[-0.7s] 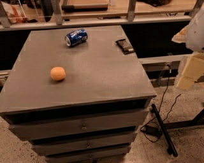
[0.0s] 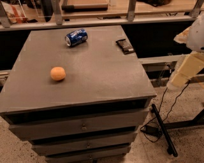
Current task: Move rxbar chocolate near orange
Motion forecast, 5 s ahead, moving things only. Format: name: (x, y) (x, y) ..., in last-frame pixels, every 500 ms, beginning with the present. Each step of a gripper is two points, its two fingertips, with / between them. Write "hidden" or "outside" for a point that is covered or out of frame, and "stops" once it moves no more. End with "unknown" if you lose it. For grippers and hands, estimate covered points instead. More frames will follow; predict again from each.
white robot gripper with cream fingers: (171, 87)/(175, 39) (164, 80)/(178, 42) (157, 73)/(182, 46) (154, 69)/(182, 48) (151, 66)/(179, 47) (144, 63)/(172, 46) (134, 60)/(161, 44) (123, 56)/(149, 42) (117, 54)/(143, 41) (114, 53)/(138, 42) (113, 52)/(131, 43)

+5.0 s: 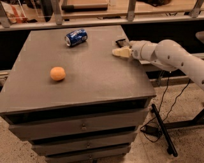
black rxbar chocolate bar: (125, 46) (121, 44) (117, 42) (107, 44) (100, 49) (96, 55) (95, 57) (90, 60) (85, 62) (81, 64) (80, 66)
white robot gripper with cream fingers: (113, 52)/(131, 43) (114, 48)/(126, 40) (115, 44)/(122, 38) (105, 46)/(111, 39) (99, 52)/(103, 44) (95, 57)/(97, 48) (95, 60)/(95, 51) (89, 62)/(90, 53) (84, 65)/(85, 55) (80, 67)/(80, 57) (79, 68)/(79, 58)

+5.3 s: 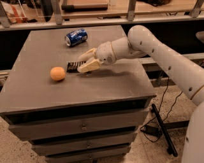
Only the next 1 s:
white robot gripper with cream fingers: (78, 70)/(79, 59) (87, 75)/(89, 51) (96, 75)/(105, 45)

